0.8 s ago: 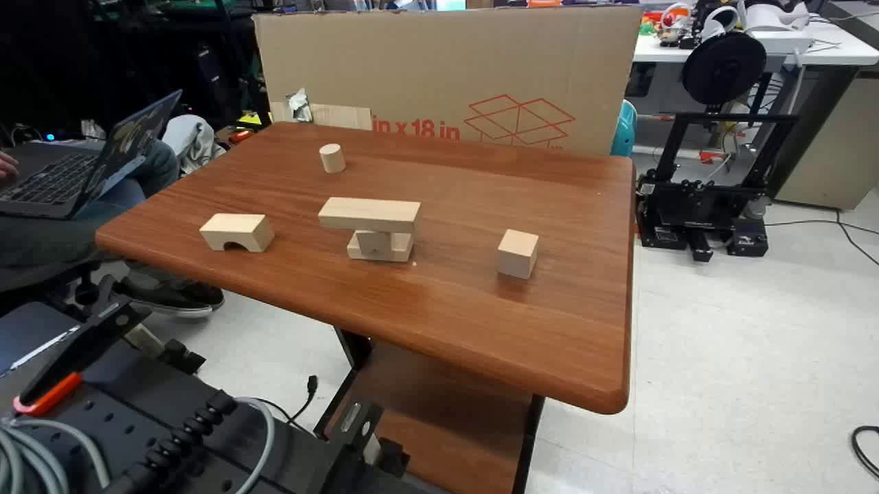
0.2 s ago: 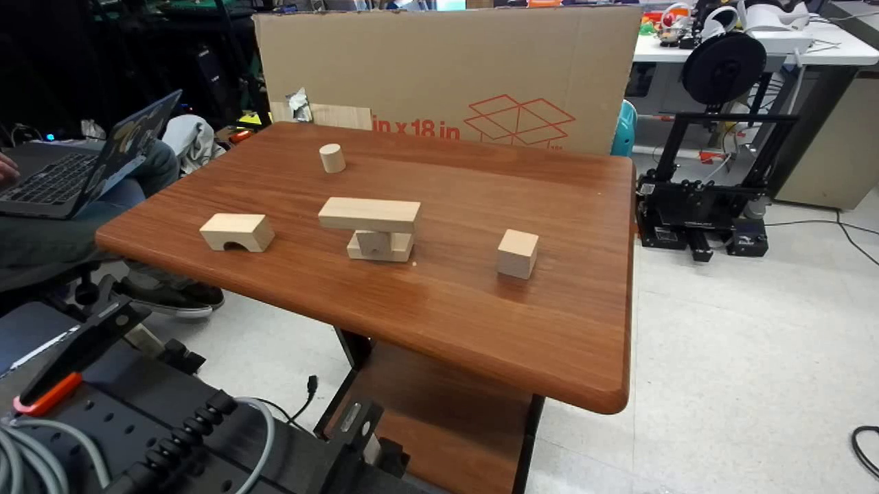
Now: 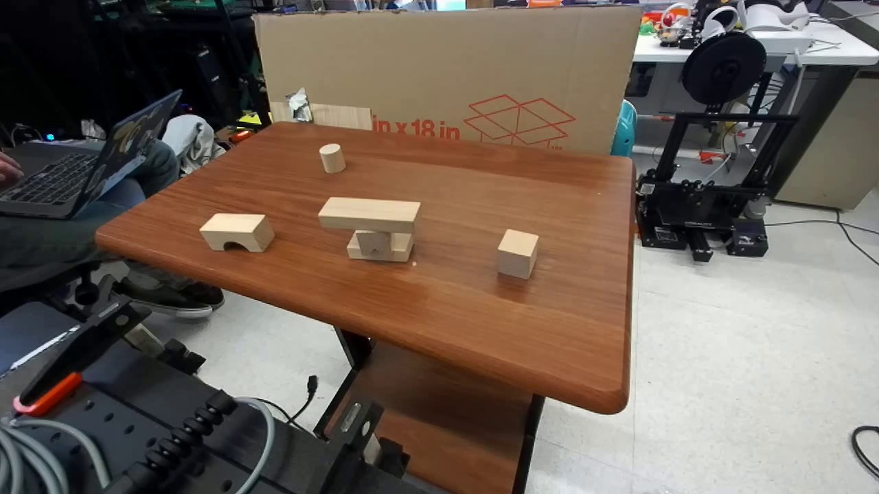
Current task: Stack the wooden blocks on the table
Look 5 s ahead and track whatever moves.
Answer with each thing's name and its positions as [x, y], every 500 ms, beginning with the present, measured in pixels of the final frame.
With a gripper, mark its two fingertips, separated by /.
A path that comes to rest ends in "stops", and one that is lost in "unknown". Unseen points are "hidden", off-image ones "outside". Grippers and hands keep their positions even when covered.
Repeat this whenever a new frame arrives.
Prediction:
gripper: outside outside outside outside [133, 143]/outside [223, 158]/[119, 160] [247, 186]/[156, 186] [253, 220]/[166, 221] [257, 232]/[172, 234] [268, 233]/[187, 234] [262, 237]/[205, 237]

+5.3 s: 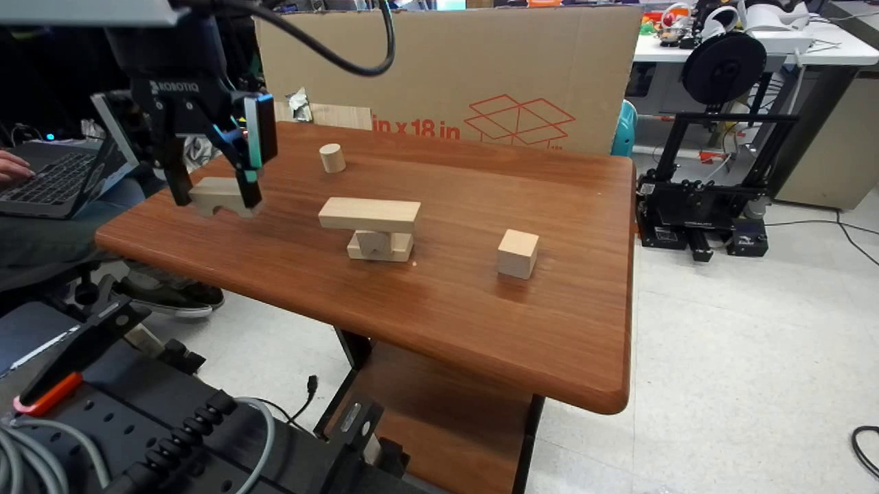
wooden arch block: [225, 196] [221, 86] [280, 104] [312, 135] [334, 146] [351, 168] [360, 183] [358, 185] [364, 188] stops
gripper: [251, 205]/[192, 204] [249, 88]/[177, 87] [313, 111]/[237, 115] [344, 139]/[271, 143] [365, 149]/[288, 151] [390, 176]/[312, 174] [398, 193]/[323, 191] [389, 191]/[317, 189] [395, 194]/[326, 192] [407, 183]/[311, 181] [402, 116]/[301, 115]

